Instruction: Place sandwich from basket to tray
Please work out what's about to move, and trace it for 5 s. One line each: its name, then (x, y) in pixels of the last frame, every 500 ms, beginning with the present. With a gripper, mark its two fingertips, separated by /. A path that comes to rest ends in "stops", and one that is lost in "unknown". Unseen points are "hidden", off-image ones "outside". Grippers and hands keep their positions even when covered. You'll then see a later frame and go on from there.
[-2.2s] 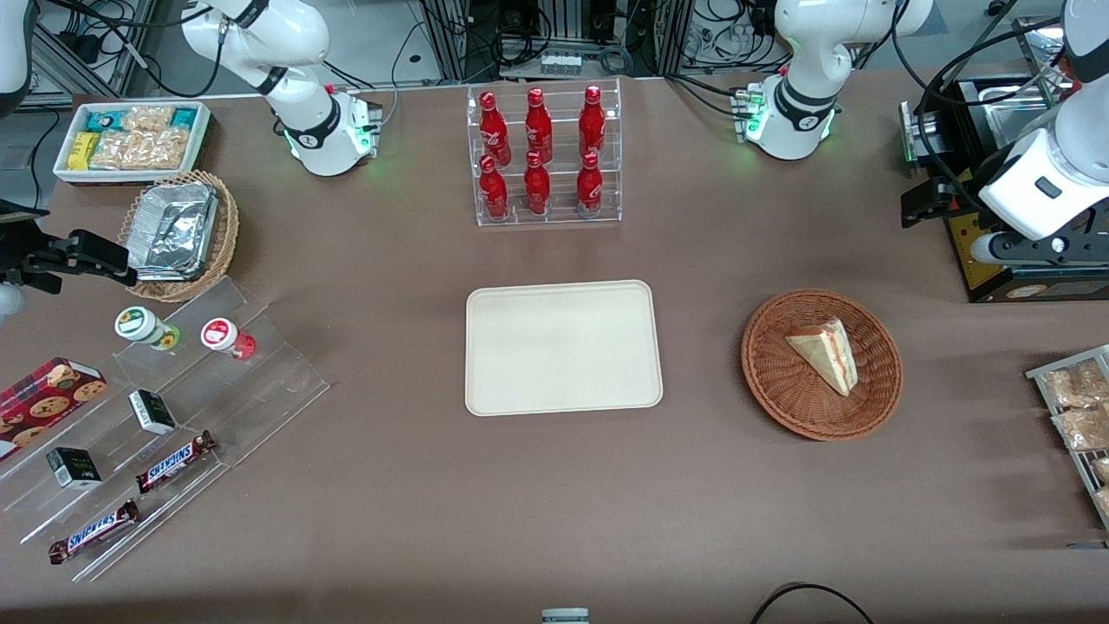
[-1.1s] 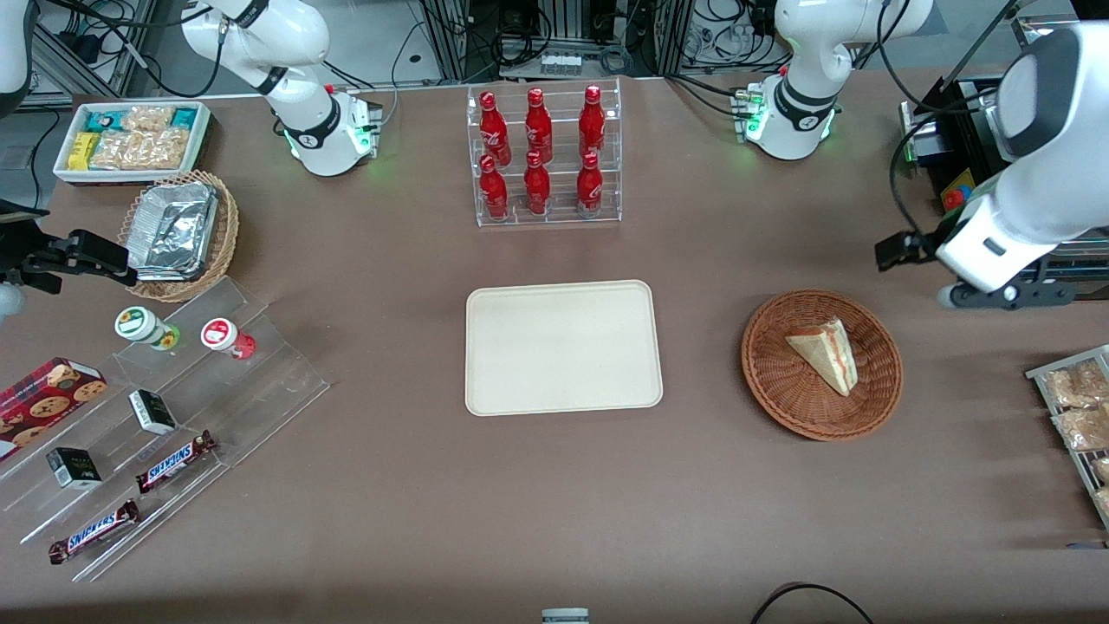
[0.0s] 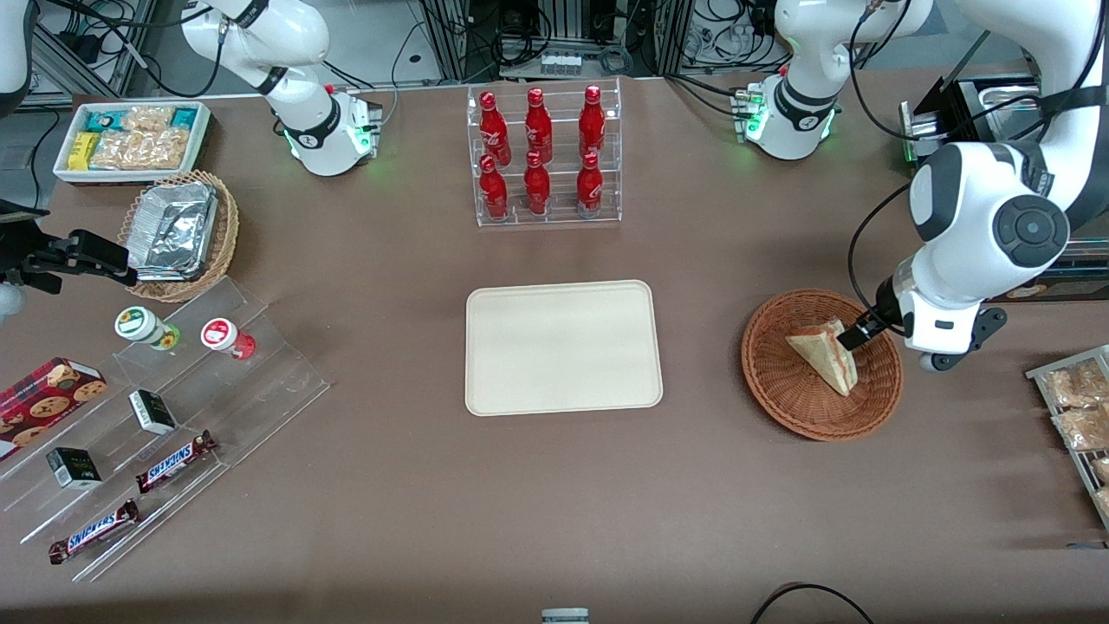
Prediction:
triangular sandwich: (827, 354) (827, 354) (827, 354) (827, 354) (829, 353) (830, 350) (801, 347) (725, 348) (640, 351) (575, 354) (561, 353)
gripper: (845, 339)/(885, 308) (832, 347)/(867, 316) (820, 352)/(854, 322) (811, 358)/(844, 329) (815, 348)/(830, 335) (833, 333)/(841, 327) (804, 329)/(812, 324) (721, 327)/(730, 323) (632, 326)/(641, 325) (570, 331)/(579, 330) (560, 332)/(568, 331)

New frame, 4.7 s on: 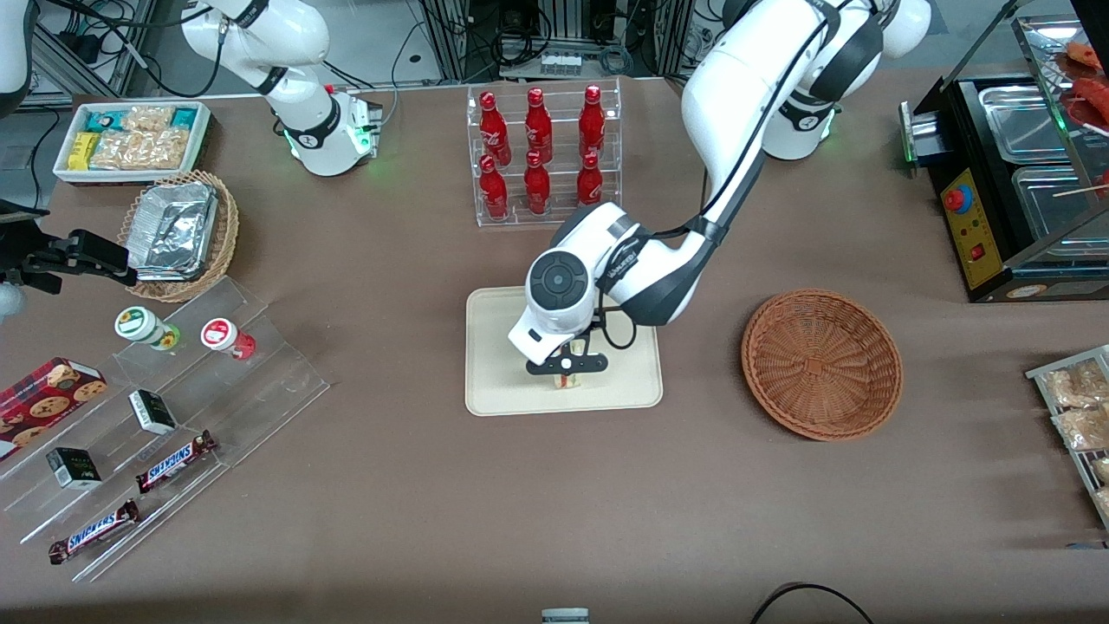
gripper: (565, 331)/(573, 331) (558, 331)/(566, 331) (557, 335)/(565, 335) (549, 340)/(573, 338) (534, 336)/(581, 332) (546, 317)/(599, 313) (605, 338)/(662, 333) (673, 363)/(732, 354) (772, 357)/(835, 353) (821, 309)/(887, 312) (866, 226)/(935, 226)

